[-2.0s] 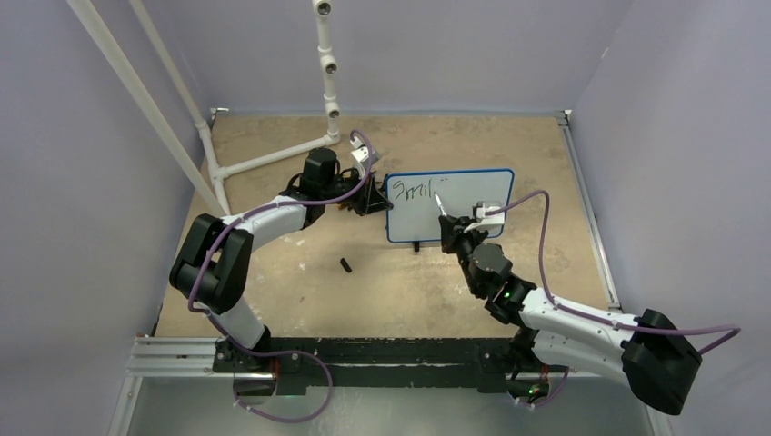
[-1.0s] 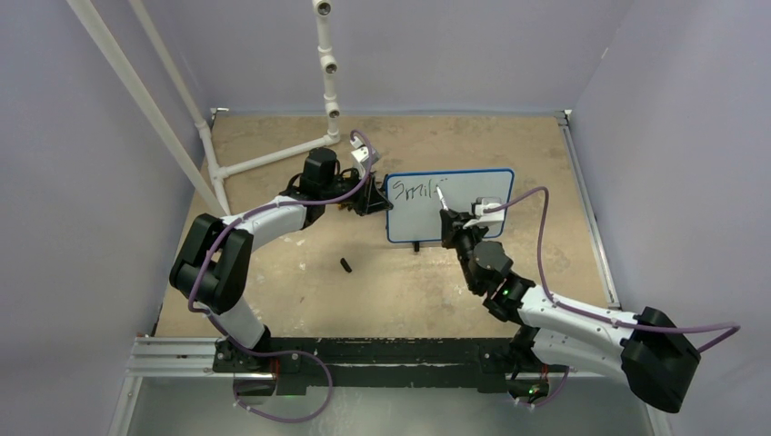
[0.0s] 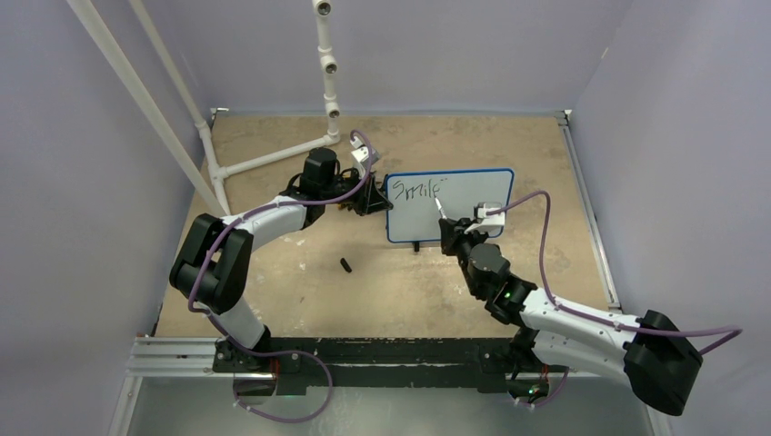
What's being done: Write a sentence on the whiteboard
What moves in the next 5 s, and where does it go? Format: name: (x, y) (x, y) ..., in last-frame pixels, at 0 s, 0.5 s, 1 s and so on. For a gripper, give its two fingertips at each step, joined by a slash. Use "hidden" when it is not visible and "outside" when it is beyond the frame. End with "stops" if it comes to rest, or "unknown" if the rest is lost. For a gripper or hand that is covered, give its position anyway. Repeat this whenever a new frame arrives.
blue-framed whiteboard: (448, 206) (448, 206) (448, 206) (448, 206) (448, 206) (448, 206) (448, 206) (448, 205) (447, 204) (440, 206) (420, 213)
white marker pen: (442, 216) (449, 213) (450, 217) (455, 212) (464, 208) (472, 204) (475, 202) (473, 204) (472, 204) (468, 204) (455, 207)
robot's left gripper: (391, 203)/(393, 205) (391, 203)/(393, 205) (391, 203)/(393, 205) (390, 202)/(393, 205) (368, 178)/(382, 187) (403, 229)/(419, 234) (407, 243)/(424, 247) (408, 242)/(426, 247) (409, 237)/(415, 239) (401, 235)/(405, 236) (384, 247)/(388, 247)
robot's right gripper: (443, 218)/(445, 218) (450, 214)/(452, 214) (450, 220)/(452, 220) (455, 216)/(457, 216) (464, 212)/(466, 212) (471, 208)/(473, 208) (474, 207)/(476, 207) (472, 208)/(474, 208) (473, 208)/(474, 208) (467, 208)/(469, 207) (454, 211)/(456, 210)

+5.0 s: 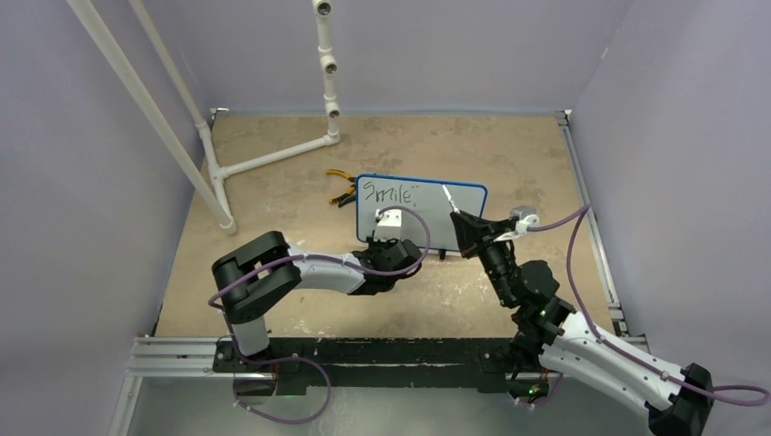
white marker pen: (454, 207) (441, 220) (438, 227) (436, 226) (435, 226) (436, 223) stops
robot's left gripper: (383, 247)/(387, 247) (377, 245)/(398, 248) (350, 189)/(370, 199) (344, 184)/(358, 194) (352, 187)/(363, 195) (357, 189)/(362, 192) stops
robot's right gripper: (453, 211)/(455, 211) (441, 224)/(443, 223) (438, 231)/(439, 230) (436, 230)/(438, 229) (436, 231)/(438, 230) (437, 226)/(439, 226) stops

